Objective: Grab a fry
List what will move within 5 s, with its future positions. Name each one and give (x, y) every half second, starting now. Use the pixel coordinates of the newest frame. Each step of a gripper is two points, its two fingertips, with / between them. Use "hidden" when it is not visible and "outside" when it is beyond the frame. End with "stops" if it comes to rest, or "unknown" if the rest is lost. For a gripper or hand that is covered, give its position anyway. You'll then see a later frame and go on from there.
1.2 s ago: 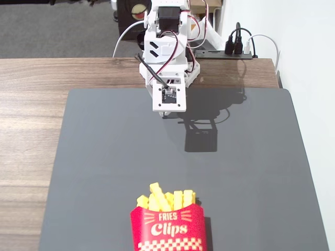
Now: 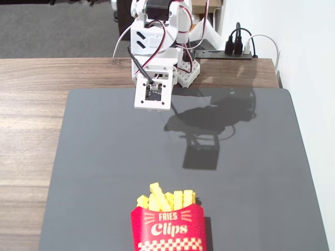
yellow toy fry: (166, 210) (166, 210) (166, 210) (166, 210) (166, 210) (166, 212) (165, 211) (167, 205) (168, 199) (170, 171) (173, 142)
gripper: (150, 112)/(155, 112) (132, 130)/(150, 132) (138, 163)/(157, 163) (140, 183)/(160, 183) (146, 194)/(165, 193) (151, 198)/(159, 198) (154, 198)/(159, 198) (155, 195)/(160, 195) (162, 178)/(167, 178) (164, 151)/(168, 151) (157, 122)/(162, 123)

